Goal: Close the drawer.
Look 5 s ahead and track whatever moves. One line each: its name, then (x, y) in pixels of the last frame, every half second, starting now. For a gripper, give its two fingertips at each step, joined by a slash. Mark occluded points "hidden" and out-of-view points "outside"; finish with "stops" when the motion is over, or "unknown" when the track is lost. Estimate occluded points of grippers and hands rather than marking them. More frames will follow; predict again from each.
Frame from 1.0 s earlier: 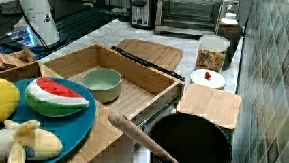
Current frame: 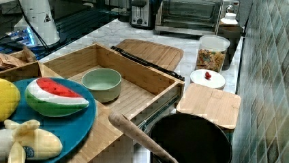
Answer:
wooden drawer with black handle: (115, 84) (115, 84) (115, 84) (115, 84) (115, 84) (115, 84) (115, 84) (110, 86) (99, 92) (83, 100) (66, 109)
light green bowl: (102, 85) (102, 85) (102, 85) (102, 85) (102, 85) (102, 85) (102, 85) (97, 87) (84, 93) (72, 99) hidden
black robot gripper: outside outside (164, 48)/(166, 49) (162, 54)/(165, 55) (160, 61)/(164, 61) (160, 62)/(163, 63) (159, 61)/(163, 62) (150, 68)/(154, 69) (140, 74)/(143, 75) (126, 82)/(129, 83) (112, 90)/(115, 92)

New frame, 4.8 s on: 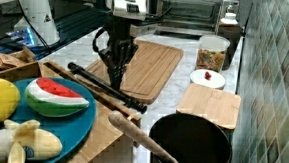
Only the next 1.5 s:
wooden drawer with black handle: (68, 108) (64, 110) (60, 113) (56, 115)
black robot gripper: (113, 89)/(116, 90) (110, 92)/(113, 93) (106, 95)/(109, 96) (103, 98)/(106, 99)

